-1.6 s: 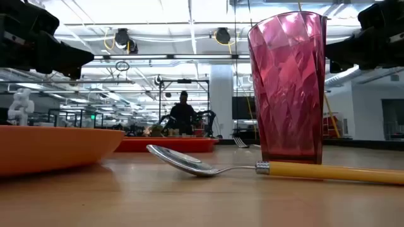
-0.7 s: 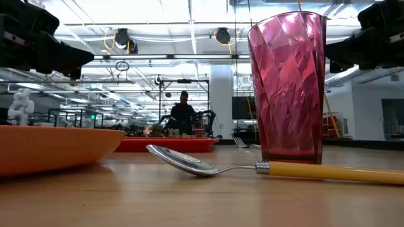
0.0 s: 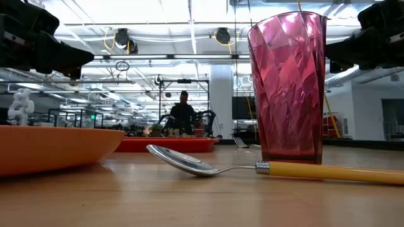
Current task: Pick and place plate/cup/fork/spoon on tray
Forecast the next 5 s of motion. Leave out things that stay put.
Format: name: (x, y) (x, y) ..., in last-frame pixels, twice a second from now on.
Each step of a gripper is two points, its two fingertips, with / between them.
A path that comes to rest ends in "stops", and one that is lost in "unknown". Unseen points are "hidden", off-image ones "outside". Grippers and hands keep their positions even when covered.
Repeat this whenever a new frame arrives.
robot's left gripper: (92, 57)/(90, 56) (92, 57)/(90, 56) (92, 57)/(90, 56) (92, 57)/(90, 56) (92, 57)/(90, 56) (92, 57)/(90, 56) (93, 53)/(91, 52) (93, 34)/(91, 33) outside outside outside
robot's right gripper: (318, 59)/(318, 59) (318, 59)/(318, 59) (318, 59)/(318, 59) (318, 59)/(318, 59) (318, 59)/(318, 59) (318, 59)/(318, 59) (318, 59)/(318, 59) (317, 48)/(317, 48) (317, 49)/(317, 49) (317, 49)/(317, 49) (315, 56)/(315, 56)

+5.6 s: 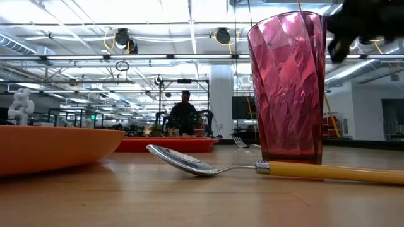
pink translucent cup: (288, 89) (288, 89) (288, 89) (288, 89) (288, 89) (288, 89) (284, 88) (272, 81) (239, 51) (171, 29) (129, 46)
robot's left gripper: outside outside outside outside outside (274, 12)/(267, 5) (263, 27)/(257, 26) (256, 48)/(255, 48) (220, 19)/(220, 18) outside (128, 27)/(128, 27)
robot's right gripper: (310, 20)/(310, 20) outside (292, 6)/(292, 6) (297, 2)/(297, 2) (303, 22)/(303, 22) (300, 17)/(300, 17) (300, 16)/(300, 16) (299, 15)/(299, 15) (299, 14)/(299, 14) (294, 11)/(294, 11) (287, 7)/(287, 7)

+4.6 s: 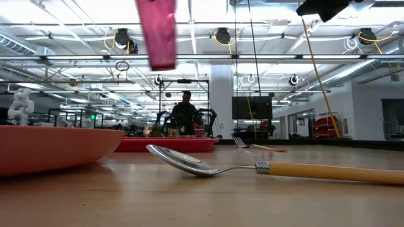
pink translucent cup: (158, 26) (121, 51) (109, 81) (98, 106) (97, 110) (95, 115) (94, 119) stops
robot's left gripper: (151, 2)/(151, 1) (126, 31)/(126, 31) (119, 62)/(119, 62) (109, 89)/(109, 89) (109, 97)/(109, 97) (107, 99)/(109, 100) (104, 95)/(109, 98) (97, 67)/(103, 68) (99, 38)/(102, 34) (94, 35)/(89, 29) (53, 67)/(40, 60)
robot's right gripper: (291, 10)/(291, 10) (287, 7)/(287, 7) (287, 7)/(287, 7) (288, 9)/(288, 9) (288, 10)/(288, 10) (288, 11)/(288, 11) (288, 11)/(288, 11) (288, 9)/(288, 9) (257, 21)/(257, 21) (180, 27)/(180, 27) (106, 66)/(105, 66)

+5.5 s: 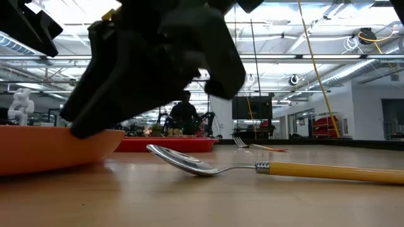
orange plate: (19, 149) (29, 135) (43, 111) (72, 77) (106, 85) (121, 95) (121, 109) (121, 123) (120, 129) (119, 132) (117, 136)
robot's left gripper: (56, 55)/(39, 47) (57, 55)/(40, 47) (67, 39)/(51, 29) (92, 8)/outside (95, 2)/outside (102, 3)/outside (110, 5)/(110, 2) (111, 5)/(112, 2) stops
robot's right gripper: (75, 114)/(70, 104) (84, 128)/(84, 127) (82, 87)/(82, 87) (105, 58)/(105, 58) (122, 76)/(122, 76) (125, 97)/(125, 97) (125, 108)/(125, 108) (122, 111)/(122, 111) (122, 123)/(122, 122) (129, 103)/(131, 102) (198, 93)/(199, 93)

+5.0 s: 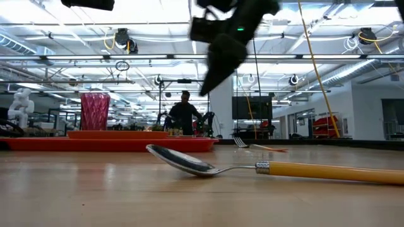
fork with orange handle: (259, 146) (259, 146) (259, 146) (259, 146) (259, 146) (253, 133) (225, 100) (194, 84) (186, 94) (180, 105) (179, 123)
robot's left gripper: (113, 7)/(114, 3) (120, 2)/outside (132, 23)/(134, 20) (136, 31)/(137, 29) (136, 31)/(137, 29) (136, 31)/(137, 29) (137, 31)/(137, 29) (138, 27)/(138, 25) (142, 21)/(141, 19) (146, 12)/(146, 10) (146, 14)/(145, 12)
robot's right gripper: (198, 93)/(199, 93) (248, 100)/(253, 101) (242, 128)/(254, 129) (241, 147)/(253, 145) (246, 148)/(252, 148) (246, 142)/(247, 142) (212, 85)/(212, 86) (181, 82)/(182, 82) (189, 86)/(190, 87) (173, 93)/(174, 94) (184, 108)/(185, 108)

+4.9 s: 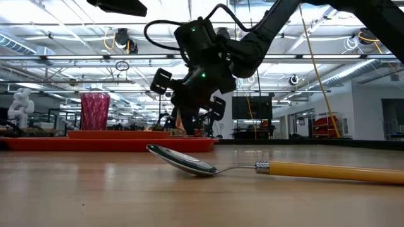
fork with orange handle: (179, 120) (180, 131) (181, 137) stops
robot's left gripper: (146, 14)/(145, 12) (146, 12)/(145, 10) (146, 11)/(145, 8) (146, 10)/(146, 8) (145, 9)/(145, 6) (142, 15)/(141, 13) (140, 3)/(138, 0) outside stops
robot's right gripper: (181, 105)/(181, 105) (183, 116)/(184, 116) (183, 124)/(184, 124) (185, 128)/(186, 128) (184, 129)/(188, 131) (172, 107)/(176, 110) (175, 111)/(176, 111) (183, 141)/(183, 141) (179, 142)/(179, 142) stops

